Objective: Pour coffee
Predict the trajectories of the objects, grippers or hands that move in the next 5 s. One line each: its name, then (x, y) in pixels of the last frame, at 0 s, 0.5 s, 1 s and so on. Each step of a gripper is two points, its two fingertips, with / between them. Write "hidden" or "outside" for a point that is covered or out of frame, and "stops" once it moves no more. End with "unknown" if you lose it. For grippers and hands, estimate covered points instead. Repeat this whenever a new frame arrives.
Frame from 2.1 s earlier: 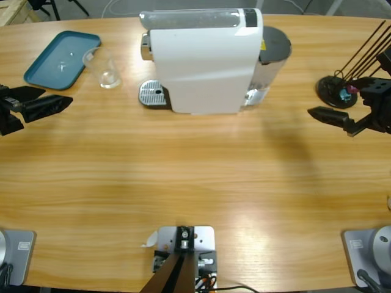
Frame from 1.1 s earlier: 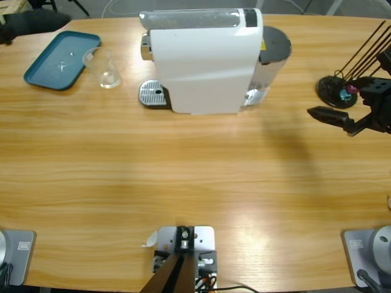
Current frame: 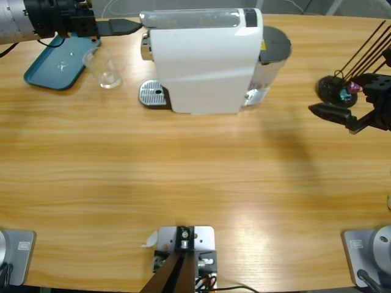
silver coffee machine lever: (189, 19) (189, 19) (196, 17) (225, 9) (236, 10) stops
left gripper: (143, 26)/(141, 24) (145, 23)/(145, 14) (146, 21)/(148, 10) outside outside (37, 31)/(34, 28) (30, 68)/(29, 67) (26, 83)/(24, 81) (24, 81)/(22, 80) stops
right gripper: (308, 107)/(350, 80) (308, 107)/(350, 80) (308, 108)/(350, 80) (308, 108)/(350, 80) (310, 104)/(353, 77) (326, 77)/(372, 55) (340, 64)/(388, 46) (345, 83)/(388, 65) (349, 87)/(384, 74) (341, 89)/(373, 80) (338, 90)/(367, 82)

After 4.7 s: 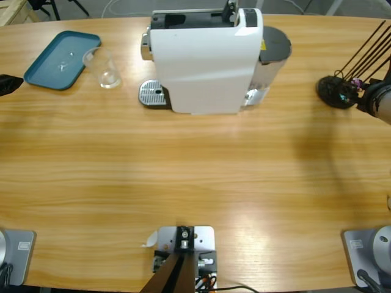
purple coffee capsule: (356, 85) (356, 84) (356, 83) (370, 68) hidden hidden hidden hidden hidden hidden hidden
right gripper: (340, 90)/(371, 81) (337, 91)/(365, 83) (339, 90)/(361, 84) (356, 73)/(373, 68) outside outside outside outside (379, 42)/(390, 36) (383, 38)/(390, 33) (389, 36)/(390, 32)

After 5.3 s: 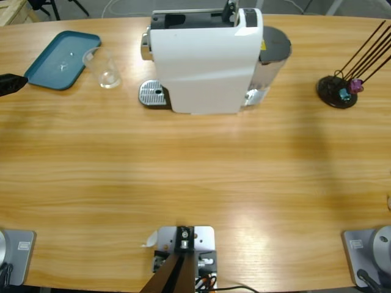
left gripper: (28, 79)/(27, 78) (30, 81)/(29, 79) (32, 81)/(31, 80) (33, 82)/(32, 81) (34, 82)/(32, 81) (34, 83)/(33, 82) (35, 83)/(34, 82) (35, 83)/(34, 82) (35, 83)/(34, 82) (37, 84)/(35, 83) (39, 85)/(38, 84)
right gripper: outside (382, 71)/(390, 60) (354, 79)/(386, 68) (344, 83)/(371, 76) (347, 82)/(364, 77) (352, 79)/(366, 73) (357, 76)/(367, 68) (365, 88)/(385, 82) (355, 85)/(382, 82) (345, 86)/(369, 83) (345, 86)/(361, 81)

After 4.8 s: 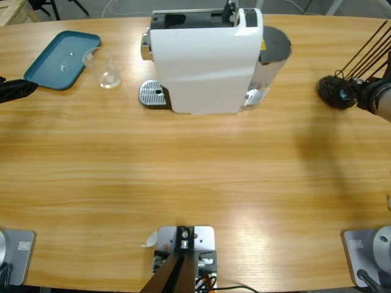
purple coffee capsule: hidden hidden hidden hidden (256, 53) (143, 44) (154, 5) (167, 9) (170, 11) (172, 13) hidden
right gripper: (344, 87)/(363, 81) (346, 86)/(359, 81) (377, 59)/(388, 52) outside (257, 73)/(261, 38) (152, 56)/(148, 32) (162, 15)/(160, 5) (173, 22)/(172, 11) (176, 24)/(175, 13) (178, 25)/(177, 14) outside

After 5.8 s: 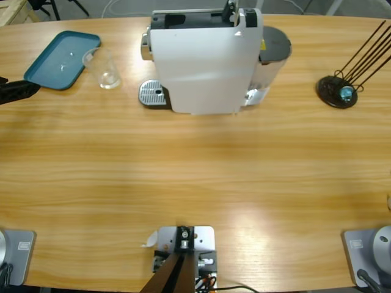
silver coffee machine lever: (236, 10) (231, 10) (226, 10) (209, 11) (190, 14) (189, 16) hidden (189, 19) stops
left gripper: (41, 86)/(39, 85) (42, 87)/(40, 85) (43, 88)/(41, 86) (43, 88)/(41, 86) (43, 88)/(41, 86) (43, 88)/(41, 86) (44, 88)/(42, 86) (47, 87)/(44, 85) (72, 81)/(54, 75) (104, 69)/(72, 61) (111, 65)/(81, 59)
right gripper: outside outside outside outside (165, 10)/(164, 3) (162, 16)/(161, 10) (162, 18)/(161, 11) (221, 9)/(222, 3) (328, 46)/(350, 15) (345, 101)/(384, 39) (341, 111)/(377, 47)

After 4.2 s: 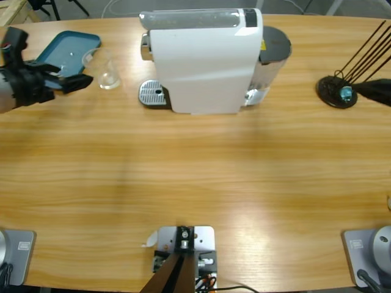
clear plastic cup: (102, 67) (102, 67) (100, 68) (100, 68) (106, 83) (123, 75) (145, 78) (147, 82) (146, 85) stops
left gripper: (93, 78)/(62, 69) (111, 62)/(79, 56) (111, 67)/(81, 61) (112, 68)/(86, 63) (117, 85)/(93, 78) (136, 80)/(112, 67) (157, 82)/(135, 69) (159, 90)/(138, 75) (155, 100)/(132, 82) (149, 108)/(125, 88) (145, 104)/(120, 86)
right gripper: (352, 87)/(390, 31) (341, 110)/(379, 45) (341, 111)/(376, 49) (340, 114)/(374, 53) (340, 114)/(376, 53) (366, 129)/(390, 67) (387, 145)/(390, 82) (387, 145)/(390, 83) (388, 146)/(390, 84) (389, 146)/(390, 84) outside

